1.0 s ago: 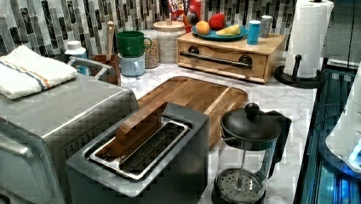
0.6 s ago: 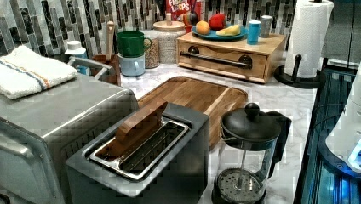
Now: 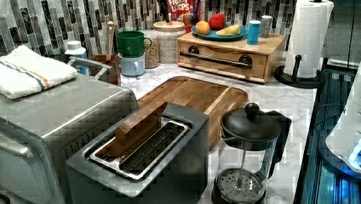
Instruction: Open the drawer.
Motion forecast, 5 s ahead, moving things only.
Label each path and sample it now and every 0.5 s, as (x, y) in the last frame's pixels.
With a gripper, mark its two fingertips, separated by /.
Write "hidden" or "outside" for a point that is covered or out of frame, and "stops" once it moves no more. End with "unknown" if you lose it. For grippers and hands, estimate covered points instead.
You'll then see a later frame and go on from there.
black robot gripper: (168, 20)/(195, 16) (181, 29)/(201, 22) (193, 32)/(210, 24) (201, 35)/(215, 27) (191, 41)/(205, 32) (190, 54)/(203, 45) (197, 64)/(209, 54) (200, 69)/(212, 59) (202, 76)/(213, 64) (198, 77)/(210, 66) (193, 78)/(207, 67)

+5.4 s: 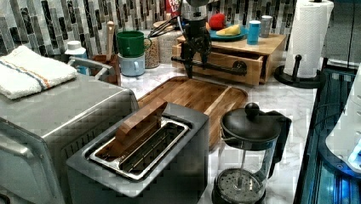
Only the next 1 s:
wooden drawer with black handle: (217, 64) (215, 68) (212, 72)
black robot gripper: (190, 79)/(204, 69) (180, 85)/(196, 75) (170, 91)/(188, 81)

